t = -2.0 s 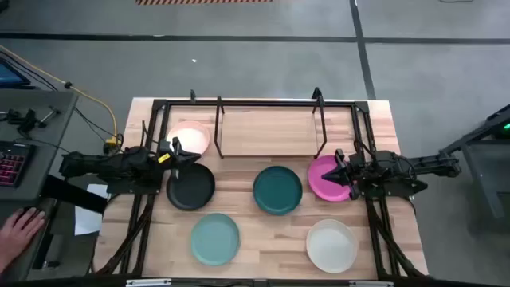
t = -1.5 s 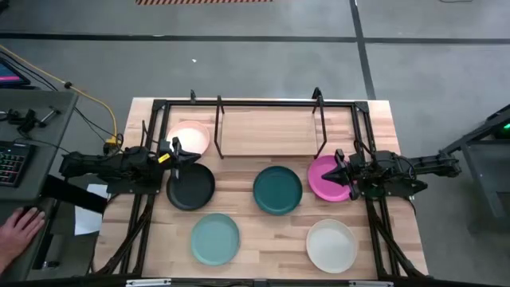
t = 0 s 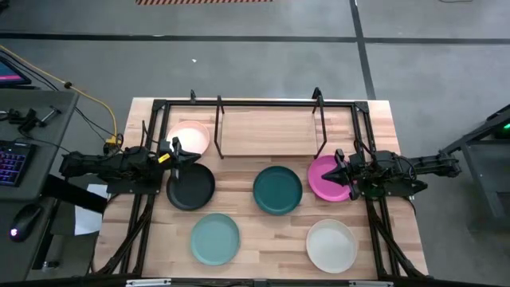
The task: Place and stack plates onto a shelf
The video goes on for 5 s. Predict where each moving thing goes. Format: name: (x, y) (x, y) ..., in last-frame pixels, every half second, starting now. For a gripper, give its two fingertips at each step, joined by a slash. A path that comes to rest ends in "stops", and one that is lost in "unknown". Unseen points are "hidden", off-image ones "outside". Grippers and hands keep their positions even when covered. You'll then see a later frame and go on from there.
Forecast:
robot's right gripper: (322, 177)/(322, 177) (322, 177)/(322, 177) (322, 177)/(322, 177) (322, 177)/(322, 177) (322, 177)/(322, 177) (322, 177)/(322, 177) (334, 147)/(334, 147) (320, 177)/(320, 175) (334, 200)/(341, 200) (342, 197)/(349, 198) (344, 195)/(352, 196)

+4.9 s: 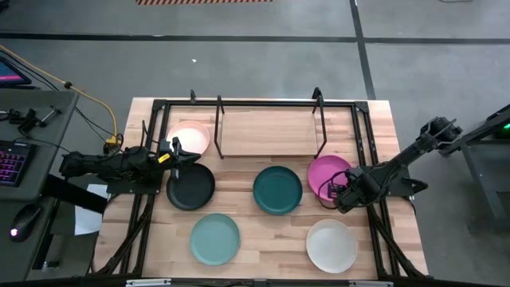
magenta plate: (331, 178) (331, 177) (330, 179) (327, 187) (324, 195) (322, 203) (287, 187) (286, 146) (289, 139) stops
robot's right gripper: (343, 195)/(351, 196) (344, 194)/(352, 195) (345, 194)/(350, 195) (351, 197)/(351, 197) (348, 193)/(348, 193) (345, 190)/(345, 190) (311, 176)/(311, 176) (308, 155)/(308, 155) (310, 146)/(310, 146) stops

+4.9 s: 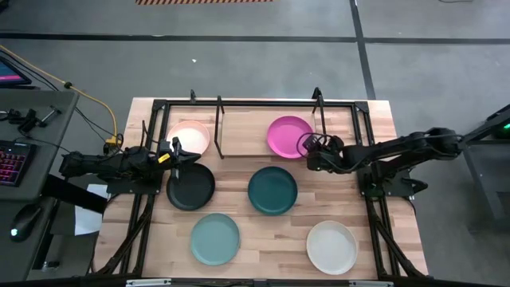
robot's right gripper: (309, 146)/(312, 150) (308, 148)/(313, 151) (286, 164)/(288, 164) (271, 162)/(271, 162) (273, 156)/(273, 156) (274, 153)/(274, 153) (275, 147)/(275, 147) (277, 169)/(277, 169) (287, 174)/(287, 174) stops

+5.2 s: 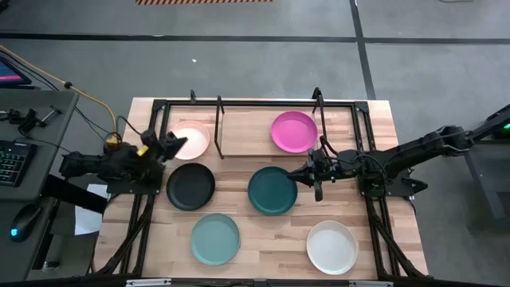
robot's left gripper: (187, 139)/(187, 139) (193, 127)/(192, 130) (215, 118)/(216, 128) (224, 122)/(225, 132) (225, 123)/(226, 133) (226, 127)/(227, 136) (226, 127)/(228, 137) (229, 152)/(229, 160) (197, 195)/(203, 202) (198, 199)/(206, 205) (199, 199)/(206, 206)
robot's right gripper: (287, 176)/(287, 176) (287, 176)/(287, 176) (287, 176)/(287, 176) (287, 175)/(287, 175) (291, 171)/(291, 171) (299, 162)/(299, 162) stops

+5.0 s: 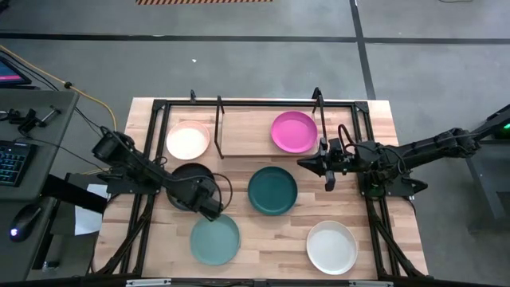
black plate: (190, 187) (186, 191) (212, 189) (234, 158) (251, 134) (249, 132) stops
robot's left gripper: (199, 199)/(206, 206) (196, 207)/(197, 208) (214, 198)/(214, 198) (252, 158)/(252, 158) (249, 150)/(249, 150) (249, 149)/(249, 149) (248, 151)/(248, 151) (248, 151)/(248, 153) (252, 153)/(253, 160) (263, 148)/(263, 156) (246, 142)/(247, 149)

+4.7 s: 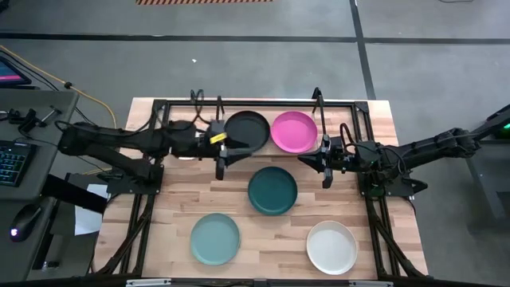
wooden shelf with black frame: (269, 132) (269, 132) (269, 132) (269, 132) (269, 132) (269, 132) (269, 132) (269, 132) (277, 131) stops
robot's left gripper: (251, 145)/(252, 152) (246, 142)/(247, 150) (246, 147)/(246, 154) (223, 136)/(223, 141) (198, 137)/(198, 137) (213, 143)/(213, 143) (224, 144)/(224, 144) (204, 141)/(204, 141) (222, 139)/(222, 139) (205, 132)/(205, 132) (188, 154)/(191, 157)

